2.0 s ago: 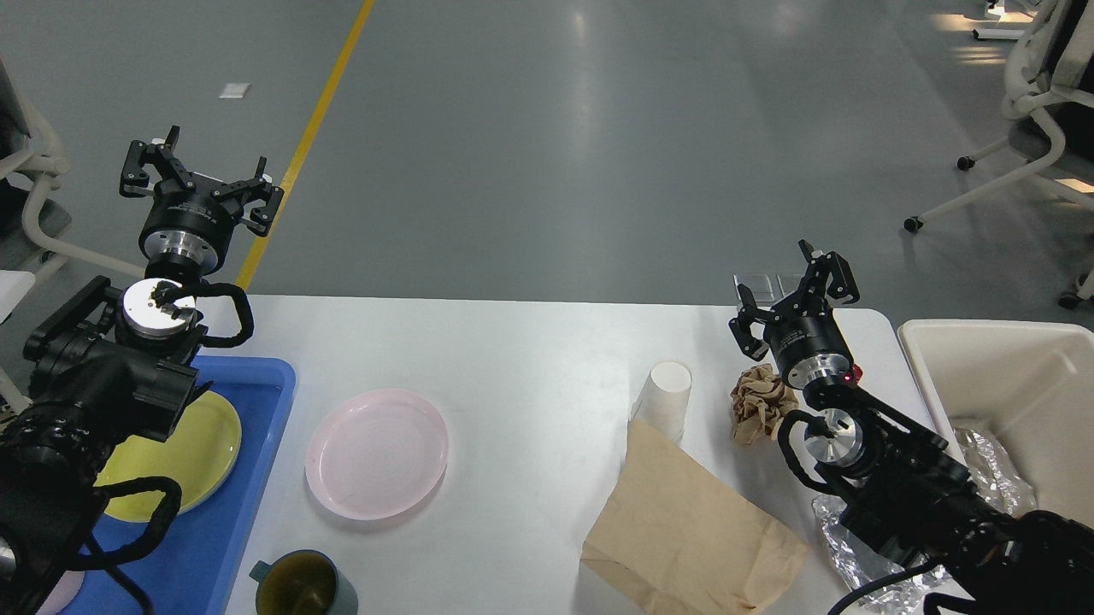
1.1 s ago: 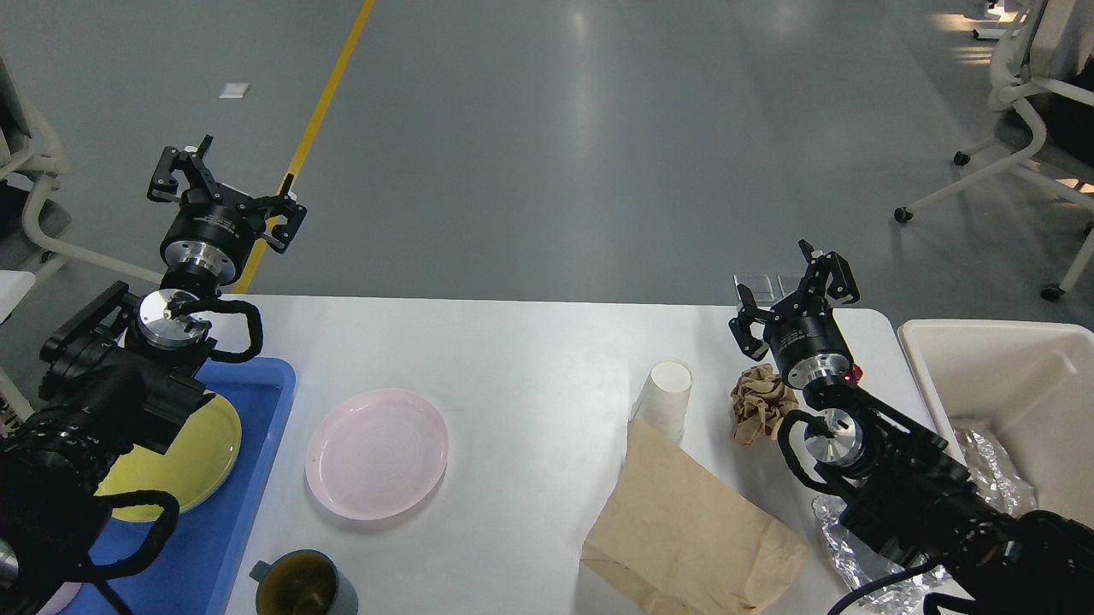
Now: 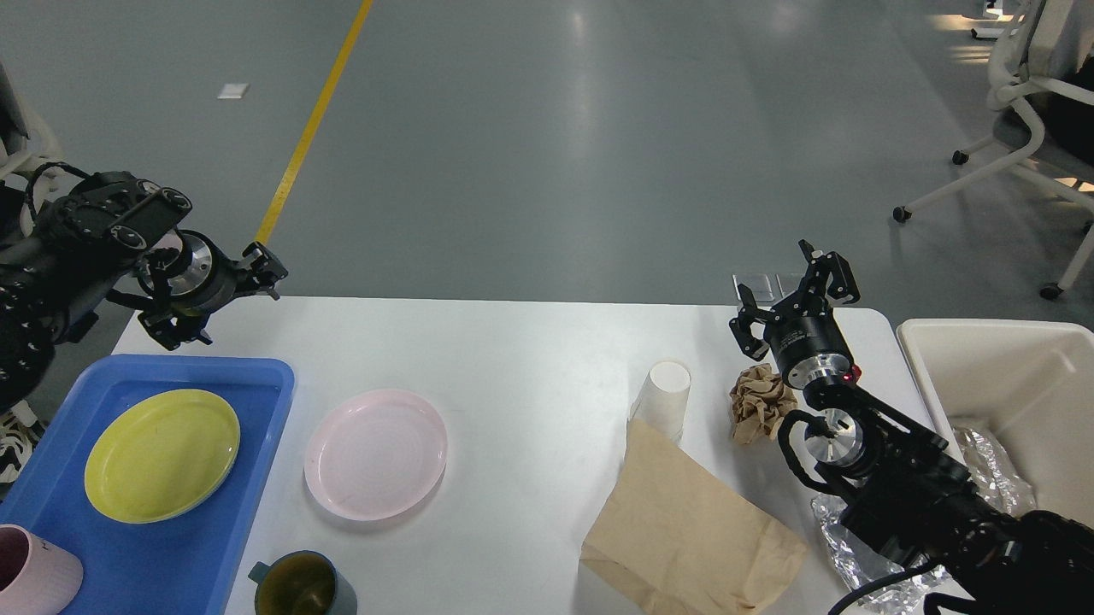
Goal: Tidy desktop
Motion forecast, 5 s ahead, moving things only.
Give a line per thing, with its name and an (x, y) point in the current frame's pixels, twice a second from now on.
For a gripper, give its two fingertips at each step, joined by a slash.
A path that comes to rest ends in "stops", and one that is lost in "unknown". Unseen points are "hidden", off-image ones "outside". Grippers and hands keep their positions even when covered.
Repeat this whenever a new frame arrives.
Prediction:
robot's left gripper: (270, 288)/(215, 332) (271, 388)/(188, 388) (263, 484)/(177, 477) (259, 586)/(166, 581) (280, 603)/(195, 598) outside outside (259, 570)/(259, 570) (287, 569)/(239, 570) (301, 509)/(215, 508) (332, 432)/(253, 442)

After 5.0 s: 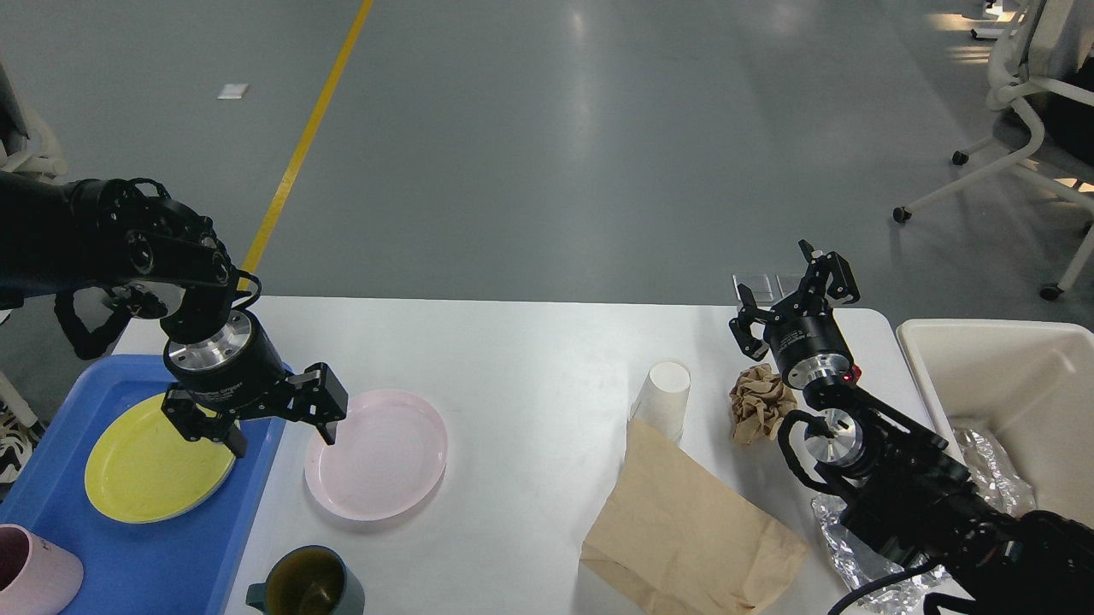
dark teal mug: (311, 584) (311, 584) (311, 584) (313, 586) (313, 586) (313, 586) (313, 586) (313, 586) (318, 584) (298, 566) (241, 466)
robot's left gripper: (327, 437)/(247, 448) (345, 504)/(266, 497) (302, 556)/(228, 536) (332, 565)/(264, 546) (331, 561)/(263, 542) (309, 588)/(236, 570) (297, 612)/(230, 599) (302, 598)/(248, 591) (287, 602)/(278, 601) (266, 595)/(266, 595) (198, 464)/(198, 464)

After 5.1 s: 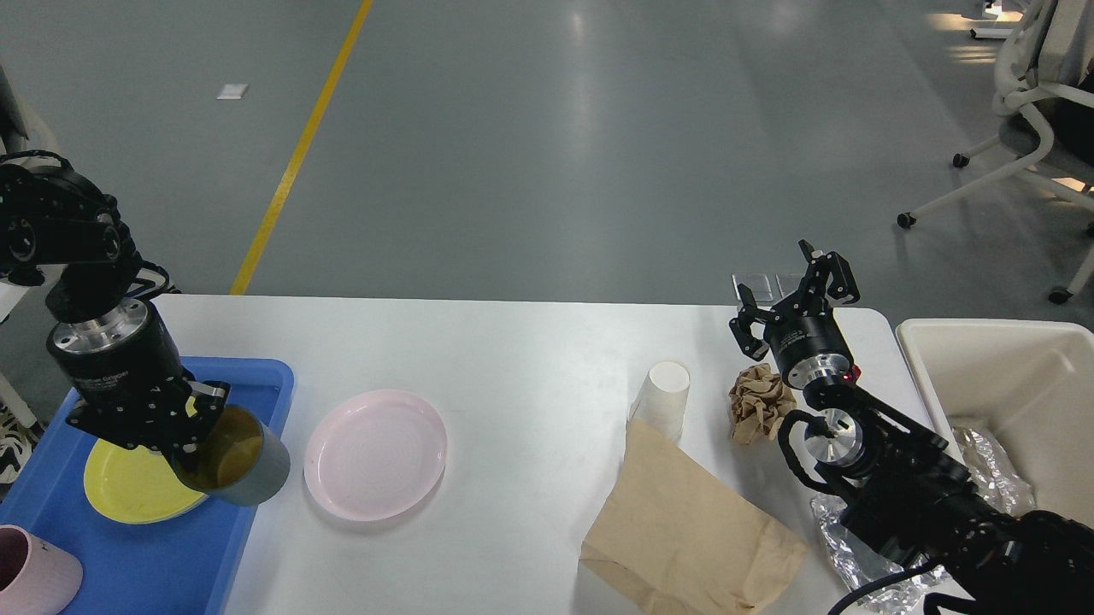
dark teal mug: (234, 454) (161, 531) (141, 552) (126, 569) (131, 577) stops
pink plate: (376, 454) (376, 454) (376, 454) (376, 454) (376, 454) (376, 454) (376, 454) (376, 454) (376, 456) (374, 456) (375, 480)
robot's left gripper: (191, 464)/(191, 464) (114, 550)/(114, 550) (84, 570)/(84, 570) (91, 585)/(67, 592) (144, 545)/(53, 571) (155, 408)/(60, 431) (280, 356)/(199, 365) (329, 430)/(259, 431) (349, 442)/(282, 448) (341, 473)/(284, 480) (339, 493)/(313, 497)

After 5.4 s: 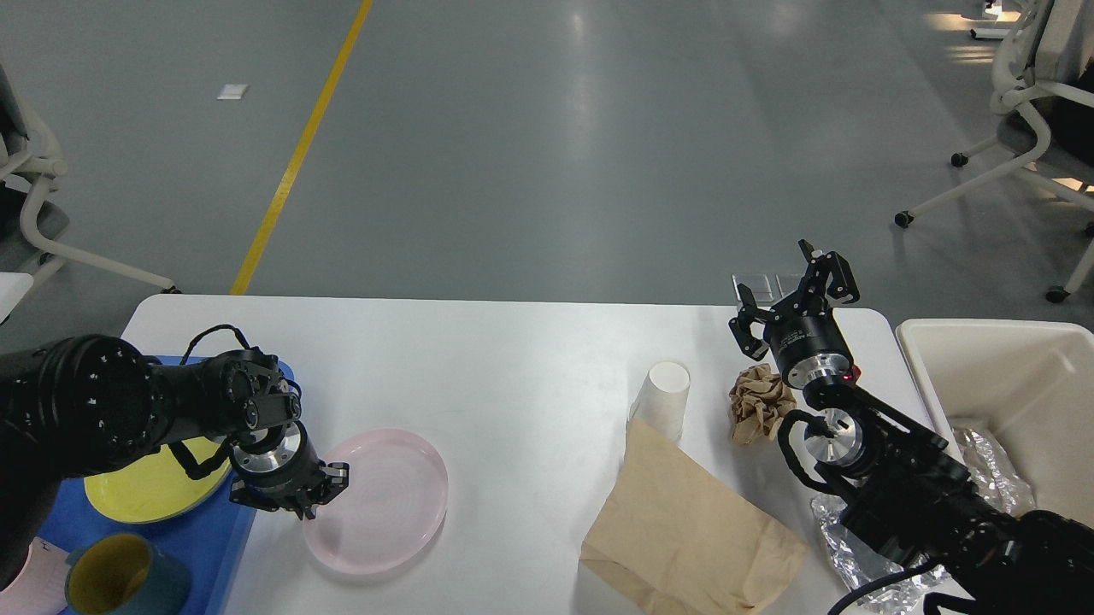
pink plate: (376, 502) (383, 449) (386, 357) (321, 307) (200, 356) (152, 397) (151, 416) (150, 436) (162, 453) stops
robot's left gripper: (303, 513)/(303, 513) (306, 462)/(306, 462) (308, 368)/(308, 368) (253, 282)/(253, 282) (117, 370)/(117, 370) (62, 425)/(62, 425) (64, 453)/(62, 454) (74, 452)/(48, 466) (147, 418)/(82, 466) (254, 357)/(223, 416) (186, 244)/(245, 290)

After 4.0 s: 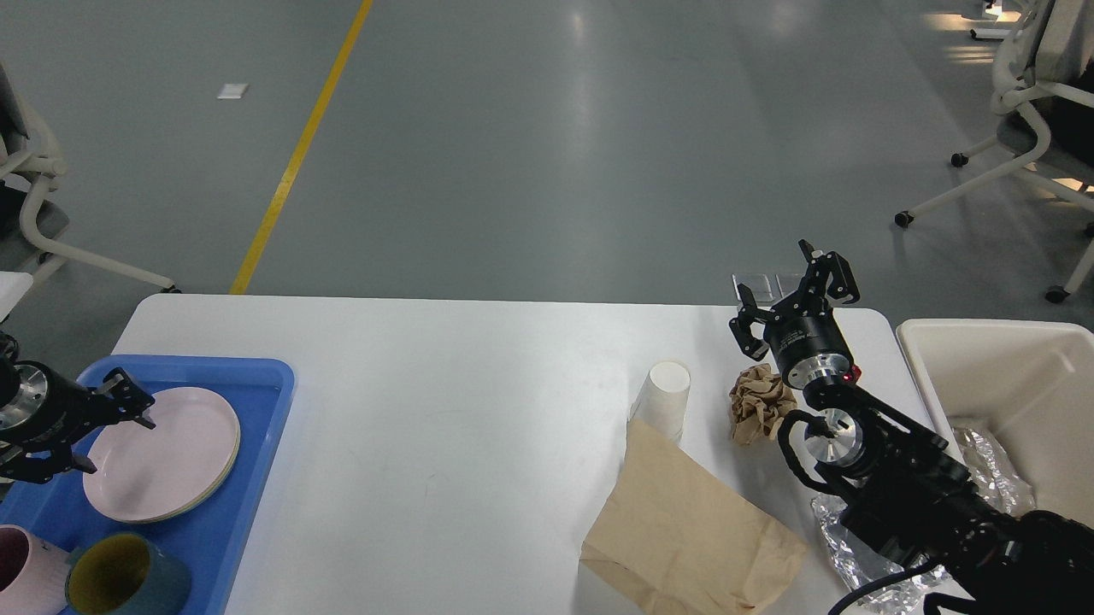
robot's left gripper: (144, 420)/(78, 467) (251, 360)/(217, 417) (187, 245)/(246, 292) (84, 204)/(165, 236) (138, 98)/(219, 138) (195, 135)/(268, 175) (229, 170)/(298, 207) (225, 207)/(292, 243) (222, 234)/(289, 267) stops

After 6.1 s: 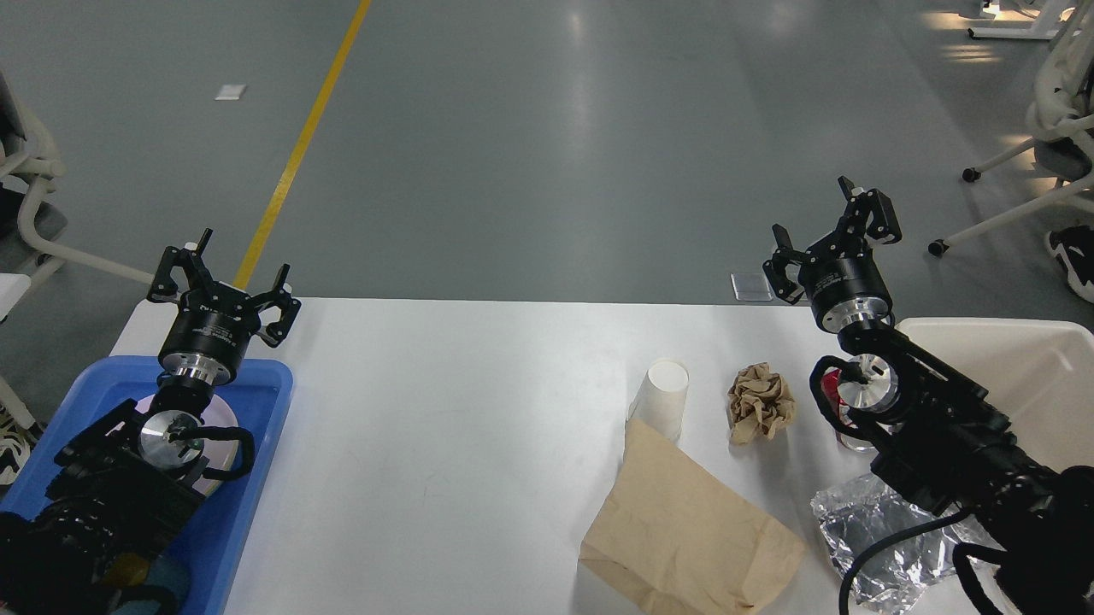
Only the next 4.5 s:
robot's right gripper: (836, 176)/(777, 220) (879, 162)/(817, 208) (905, 154)/(840, 200) (950, 146)/(881, 194) (905, 136)/(858, 195) (767, 257)/(820, 288) (759, 296)/(834, 308) (708, 274)/(792, 271) (648, 364)/(719, 355) (634, 376)/(700, 369)

